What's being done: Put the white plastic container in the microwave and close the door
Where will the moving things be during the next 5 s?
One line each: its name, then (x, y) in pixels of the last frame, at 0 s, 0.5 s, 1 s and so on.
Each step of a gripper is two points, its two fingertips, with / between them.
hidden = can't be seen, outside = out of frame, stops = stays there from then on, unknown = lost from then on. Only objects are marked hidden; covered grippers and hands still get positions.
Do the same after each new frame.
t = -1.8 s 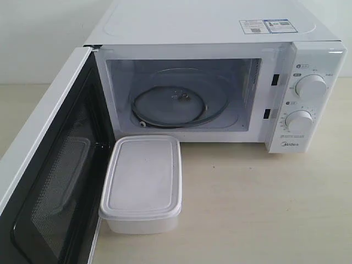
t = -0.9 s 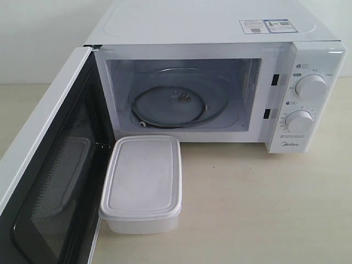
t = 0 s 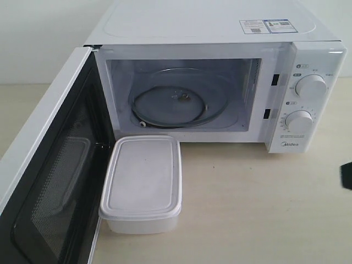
white plastic container: (142, 184) (142, 184) (142, 184) (142, 184) (142, 184) (142, 184) (142, 184) (140, 183) (138, 182) (142, 179) (154, 177)
robot's right gripper: (349, 175)/(349, 175) (222, 165)/(222, 165) (183, 165)/(183, 165) (175, 170)/(175, 170) (171, 162)/(189, 173) (175, 164)/(195, 174) (160, 170)/(180, 180) (168, 171)/(174, 174) (168, 171)/(173, 173) (172, 175)/(175, 177) (189, 167)/(192, 168)

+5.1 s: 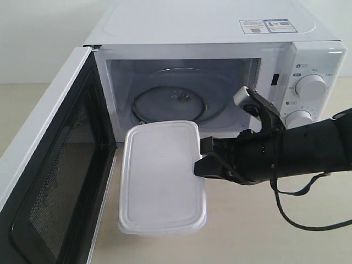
white plastic container: (163, 179) (169, 197) (177, 200) (187, 195) (175, 173) (173, 159) (178, 142) (178, 122) (177, 101) (179, 94) (181, 90)
robot's right gripper: (195, 167)/(199, 169) (207, 183)/(211, 184) (222, 198)/(227, 199) (235, 196)/(241, 198) (212, 170)/(217, 173) (210, 171)/(214, 175) (209, 157)/(212, 162) (199, 137)/(201, 141) (187, 112)/(189, 117) (188, 100)/(190, 104) (191, 95)/(192, 100)

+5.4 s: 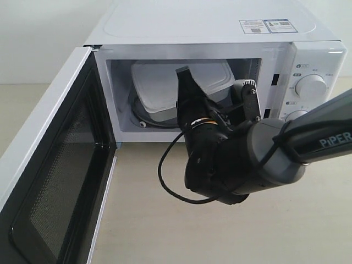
white plastic container: (182, 87) (178, 91) (176, 94) (176, 97) (175, 98) (175, 97) (172, 92) stops
robot's right gripper: (189, 95)/(191, 99) (185, 104)/(186, 109) (177, 90)/(185, 111) (173, 90)/(185, 110) (164, 101)/(166, 101) (159, 110)/(159, 110) (170, 100)/(170, 100) (171, 110)/(171, 110) (169, 143)/(170, 143) stops

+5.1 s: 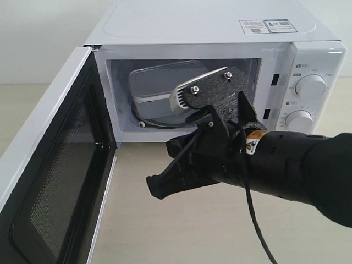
robot's right gripper: (169, 146)/(169, 146) (204, 135)/(204, 135) (337, 152)/(337, 151) outside outside outside outside outside stops

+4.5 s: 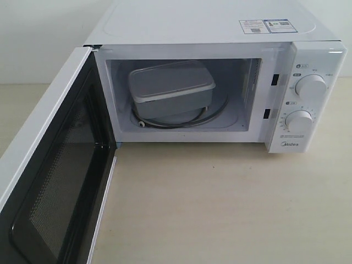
microwave door: (57, 173) (56, 173) (56, 173) (56, 173) (65, 169) (114, 148) (162, 127) (190, 112) (188, 106) stops
robot's left gripper: outside outside outside outside outside (24, 137)/(25, 138) (135, 103)/(136, 104) (136, 93)/(137, 95) (136, 103)/(137, 105) (82, 120)/(83, 123) (73, 112)/(74, 114)

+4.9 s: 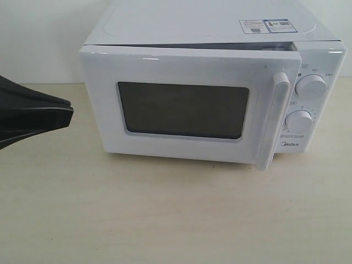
robot's left gripper: (74, 114)/(75, 116) (73, 110)/(74, 112) (73, 109)/(74, 111) (73, 109)/(74, 111) (72, 106)/(74, 109) (73, 105)/(74, 108) (73, 101)/(74, 103) stops
robot's right gripper: outside outside outside outside (264, 136)/(265, 136) (255, 73)/(255, 73) (243, 68)/(244, 68) (250, 78)/(250, 78) (230, 68)/(230, 68) (244, 65)/(244, 65) (250, 63)/(250, 63)

